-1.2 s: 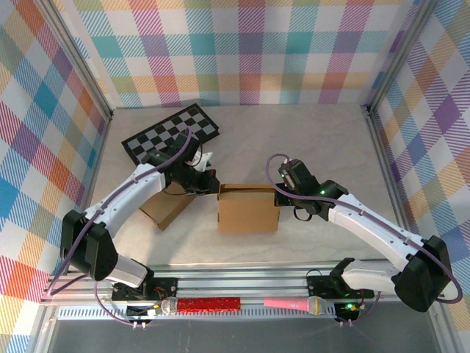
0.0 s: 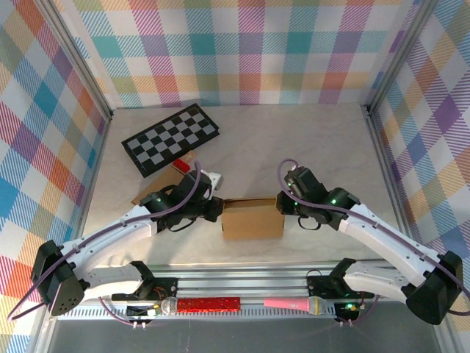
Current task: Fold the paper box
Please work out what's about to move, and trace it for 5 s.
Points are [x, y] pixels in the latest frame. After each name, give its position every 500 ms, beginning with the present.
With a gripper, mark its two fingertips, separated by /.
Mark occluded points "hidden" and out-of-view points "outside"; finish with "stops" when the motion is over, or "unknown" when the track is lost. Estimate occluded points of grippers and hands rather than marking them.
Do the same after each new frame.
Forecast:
robot's left gripper: [222, 206]/[222, 206] [224, 207]/[224, 207] [226, 209]/[226, 209] [227, 210]/[227, 210] [222, 211]/[230, 213] [211, 208]/[226, 202] [223, 217]/[234, 210] [222, 217]/[229, 212] [225, 217]/[228, 215] stops
robot's right gripper: [279, 201]/[284, 202] [276, 203]/[289, 209] [282, 204]/[294, 219] [281, 204]/[287, 225] [280, 208]/[283, 222] [279, 208]/[283, 221] [279, 208]/[283, 221] [279, 209]/[283, 222] [284, 212]/[290, 225] [291, 209]/[297, 221] [287, 202]/[293, 214]

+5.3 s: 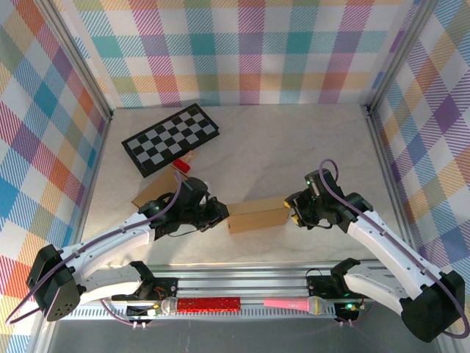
brown cardboard box: [257, 215] [257, 211] [256, 207] [254, 201] [243, 202] [240, 200] stops
robot's left gripper: [226, 216]/[228, 214] [228, 214]/[230, 213] [230, 213]/[232, 213] [224, 218]/[236, 214] [216, 211]/[228, 205] [180, 194]/[204, 183] [114, 199]/[143, 185] [114, 206]/[142, 197] [129, 196]/[155, 188] [137, 178]/[162, 174] [140, 172]/[164, 168]
robot's right gripper: [287, 205]/[292, 215] [284, 191]/[292, 212] [275, 193]/[280, 211] [270, 189]/[274, 199] [258, 181]/[268, 196] [281, 171]/[303, 183] [326, 189]/[352, 199] [313, 183]/[338, 186] [311, 171]/[335, 171] stops

